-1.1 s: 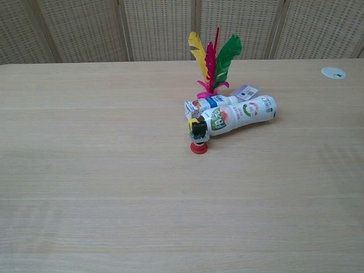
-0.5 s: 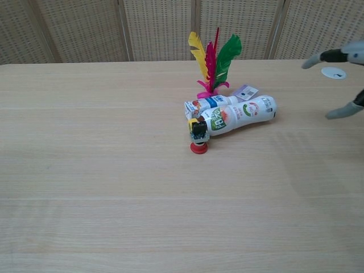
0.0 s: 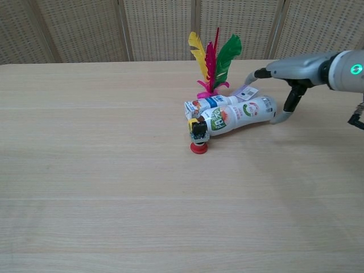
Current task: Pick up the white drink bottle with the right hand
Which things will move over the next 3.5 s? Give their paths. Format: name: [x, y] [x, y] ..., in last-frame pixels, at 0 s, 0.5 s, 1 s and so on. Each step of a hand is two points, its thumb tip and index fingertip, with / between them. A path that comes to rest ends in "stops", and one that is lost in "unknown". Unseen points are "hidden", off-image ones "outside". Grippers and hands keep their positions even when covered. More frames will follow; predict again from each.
white drink bottle with yellow cap: [235, 116] [239, 120] [247, 126] [250, 132] [257, 140] [272, 106] [294, 40] [304, 2]
grey robot hand: [271, 122]/[246, 84] [273, 138]/[246, 100] [295, 151]/[263, 111] [287, 158]/[256, 119] [267, 159]/[249, 127] [280, 126]/[266, 94] [295, 66]/[285, 30] [293, 21]/[290, 0]

